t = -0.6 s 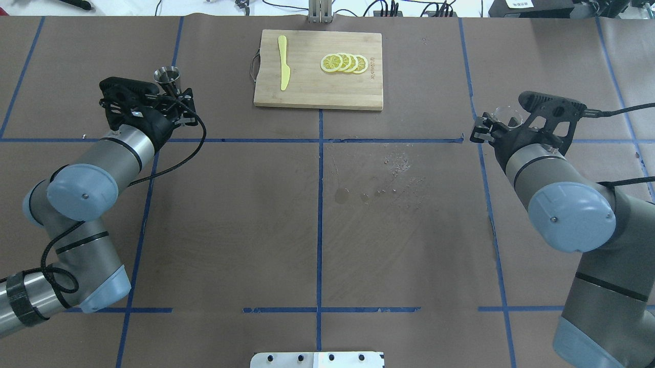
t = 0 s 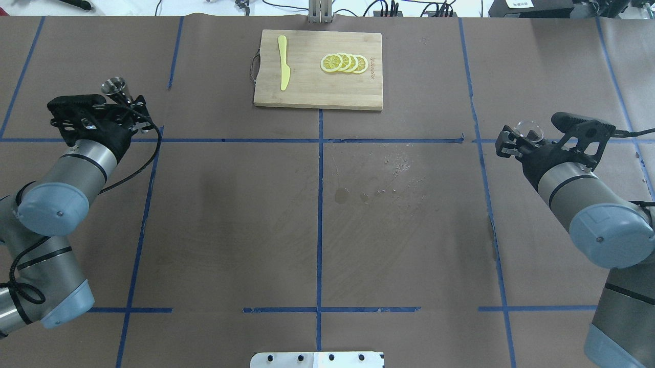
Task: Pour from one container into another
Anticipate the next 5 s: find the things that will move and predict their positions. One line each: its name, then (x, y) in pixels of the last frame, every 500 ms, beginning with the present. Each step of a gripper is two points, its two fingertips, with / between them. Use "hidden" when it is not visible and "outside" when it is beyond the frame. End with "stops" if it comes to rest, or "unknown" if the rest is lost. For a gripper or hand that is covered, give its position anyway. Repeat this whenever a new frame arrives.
steel jigger: (124, 96) (116, 126) (107, 156) (108, 170) (112, 176) (115, 181) (118, 183) stops
small clear glass cup: (526, 135) (530, 137) (533, 139) (531, 143) (527, 148) (526, 150) (526, 151) (526, 152) (521, 158) (518, 163) (517, 167)
robot's left gripper: (109, 106)/(118, 105) (104, 137)/(113, 135) (106, 152)/(115, 151) (112, 166)/(121, 165) (114, 170)/(124, 169) (117, 172)/(127, 172) (119, 176)/(129, 175) (116, 177)/(133, 176) (113, 181)/(145, 180) (108, 190)/(148, 190) (102, 198)/(142, 200)
robot's right gripper: (504, 132)/(526, 136) (506, 133)/(529, 136) (511, 134)/(534, 137) (507, 140)/(529, 144) (504, 144)/(526, 148) (504, 145)/(526, 148) (504, 145)/(526, 149) (504, 146)/(526, 149) (502, 152)/(524, 155) (500, 157)/(522, 160) (501, 160)/(522, 164)

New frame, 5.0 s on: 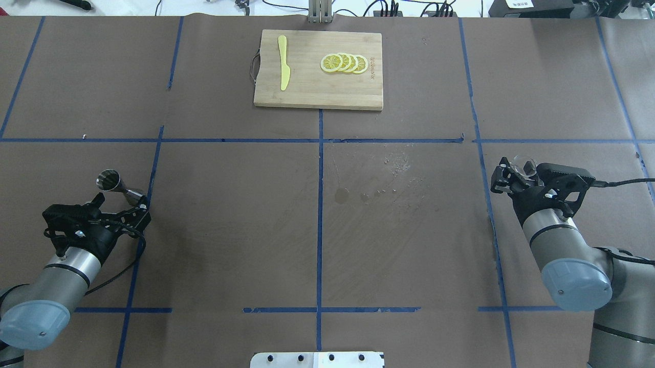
small clear glass cup: (517, 168) (519, 170) (519, 177) (515, 195) (513, 205) stops
robot's left gripper: (103, 198)/(143, 201) (100, 211)/(140, 218) (105, 220)/(144, 228) (101, 218)/(140, 229) (95, 213)/(134, 224) (95, 212)/(134, 224) (94, 211)/(133, 223) (90, 206)/(129, 217) (65, 181)/(103, 198) outside outside
robot's right gripper: (501, 161)/(522, 164) (503, 162)/(524, 165) (504, 166)/(525, 170) (494, 189)/(514, 192) (496, 192)/(516, 194) (489, 193)/(526, 197) stops

